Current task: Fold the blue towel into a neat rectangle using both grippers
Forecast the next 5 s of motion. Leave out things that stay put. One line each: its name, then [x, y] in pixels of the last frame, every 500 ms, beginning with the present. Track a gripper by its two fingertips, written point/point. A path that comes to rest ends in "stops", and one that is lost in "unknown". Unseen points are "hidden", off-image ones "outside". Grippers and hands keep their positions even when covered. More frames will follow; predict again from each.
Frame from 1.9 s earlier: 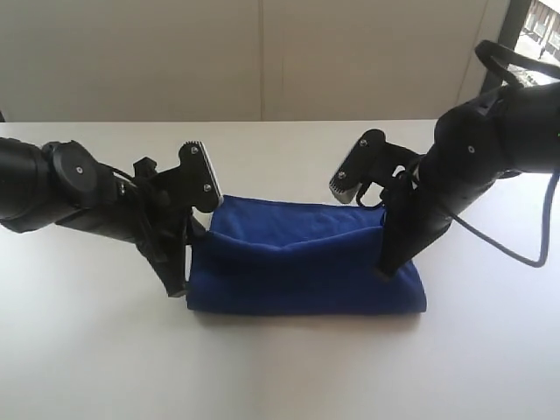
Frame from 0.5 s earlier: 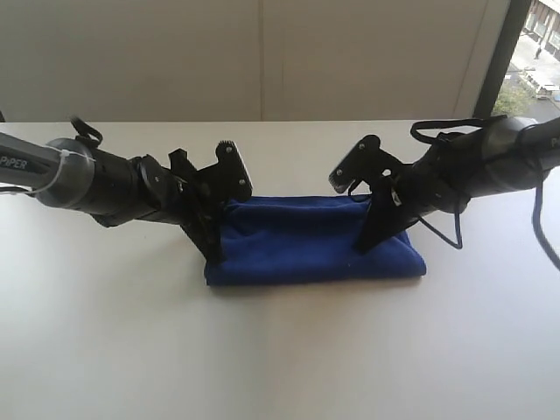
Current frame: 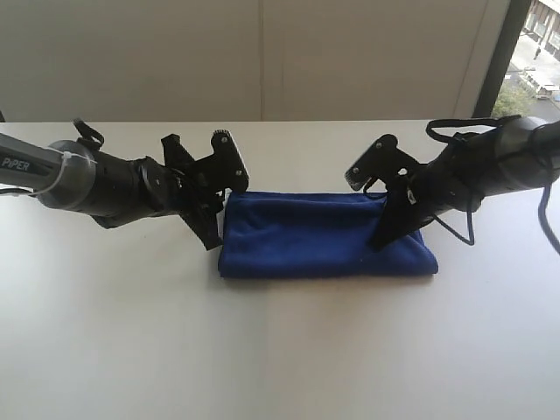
blue towel: [326, 236] [326, 236] [326, 236] [328, 235] [333, 232] [339, 229] [342, 228] [340, 228] [322, 231] [282, 243] [275, 243]
robot's left gripper: [212, 177]/[224, 202] [213, 165]/[225, 194] [254, 202]/[255, 205] [279, 203]/[280, 205] [276, 211]/[277, 213] [257, 192]/[259, 194] [254, 189]/[255, 191] [200, 127]/[201, 129] [161, 116]/[163, 117] [152, 122]/[154, 123] [145, 103]/[147, 104]
robot's right gripper: [392, 217]/[393, 216] [383, 203]/[408, 179] [413, 158]/[416, 157] [338, 212]/[339, 212] [356, 202]/[356, 202] [386, 203]/[386, 203] [390, 194]/[390, 194] [357, 185]/[357, 185] [297, 232]/[297, 232] [261, 242]/[261, 241] [279, 197]/[279, 197]

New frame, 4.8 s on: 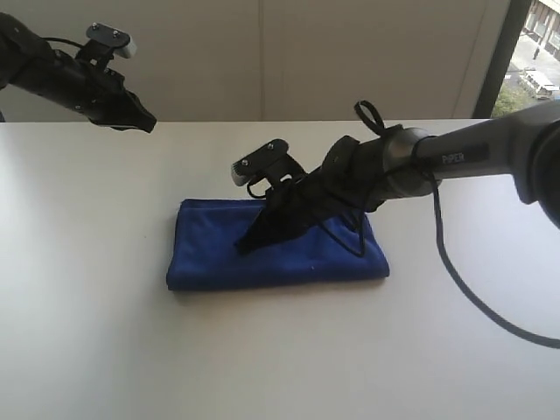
robot's left gripper: [152, 122]/[154, 123] [111, 98]/[113, 99] [57, 59]/[60, 60] [5, 152]/[9, 154] outside outside outside outside outside outside outside
robot's right gripper: [259, 233]/[259, 233] [375, 165]/[375, 165] [456, 143]/[456, 143] [468, 187]/[468, 187] [539, 200]/[539, 199] [537, 191]/[538, 191] [552, 183]/[552, 183] [556, 184]/[556, 184] stops

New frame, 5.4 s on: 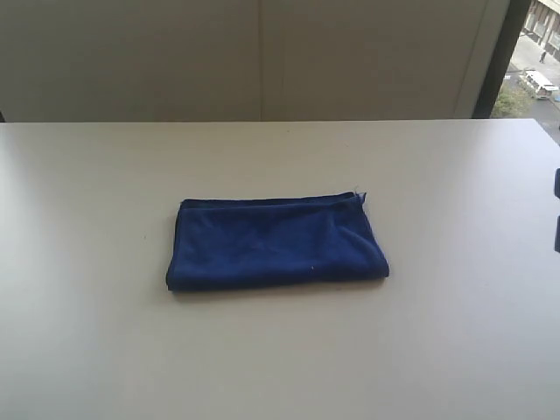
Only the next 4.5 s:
robot's right gripper: [556, 183]/[557, 183] [556, 183]/[557, 183] outside outside outside outside outside stops

